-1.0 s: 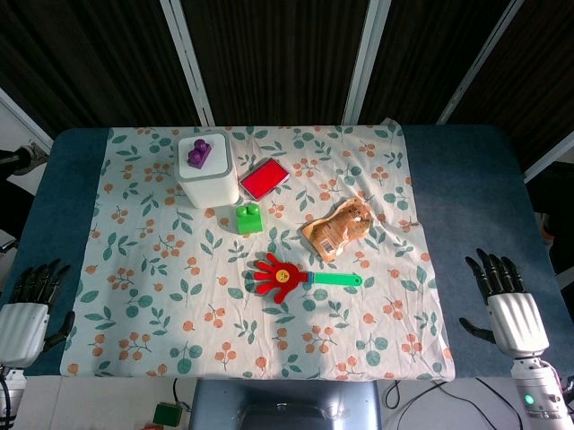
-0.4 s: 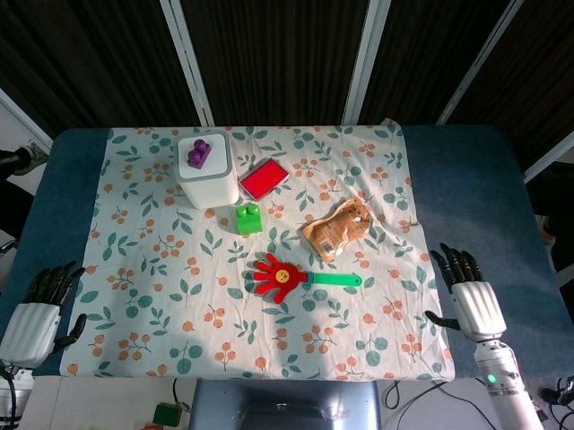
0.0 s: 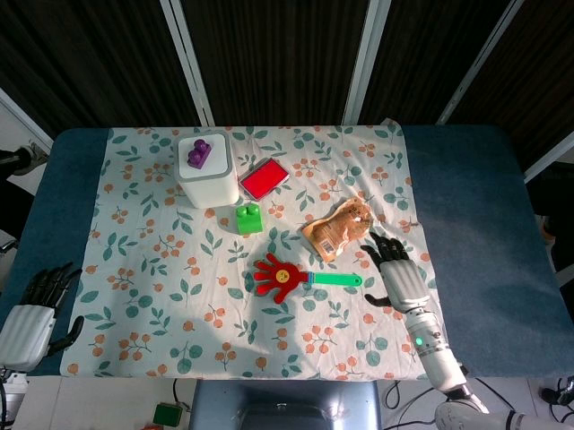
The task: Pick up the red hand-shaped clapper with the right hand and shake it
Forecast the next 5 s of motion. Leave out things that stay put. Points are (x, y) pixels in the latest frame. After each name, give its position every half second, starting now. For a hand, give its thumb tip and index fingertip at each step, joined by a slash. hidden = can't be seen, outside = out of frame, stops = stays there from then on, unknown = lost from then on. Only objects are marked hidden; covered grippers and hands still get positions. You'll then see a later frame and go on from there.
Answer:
red hand-shaped clapper with green handle: (302, 279) (302, 279) (302, 279) (302, 279) (302, 279) (298, 272) (296, 272) (289, 267) (301, 259) (297, 272) (300, 266)
right robot hand: (366, 296)/(362, 246) (329, 284)/(327, 261) (322, 288)/(320, 267) (320, 288)/(318, 271) (319, 287)/(318, 273) (316, 280)/(315, 267) (313, 280)/(312, 266) (305, 279)/(306, 264) (316, 275)/(317, 258) (314, 283)/(314, 267) (315, 279)/(315, 262)

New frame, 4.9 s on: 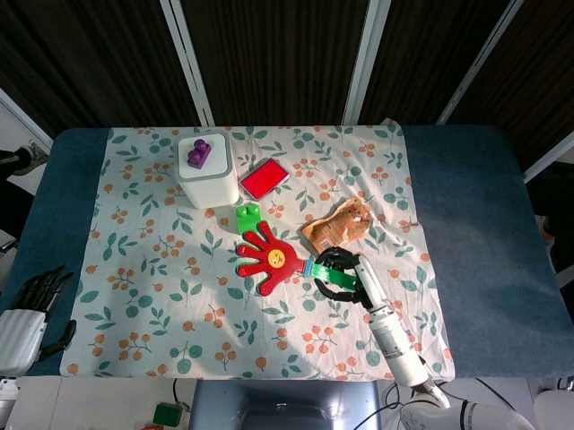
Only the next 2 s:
red hand-shaped clapper with green handle: (302, 265) (293, 269) (287, 280) (295, 281) (298, 280)
right robot hand: (317, 279)/(317, 262) (310, 280)/(310, 264) (306, 289)/(304, 274) (316, 293)/(310, 252) (389, 301)/(383, 246)

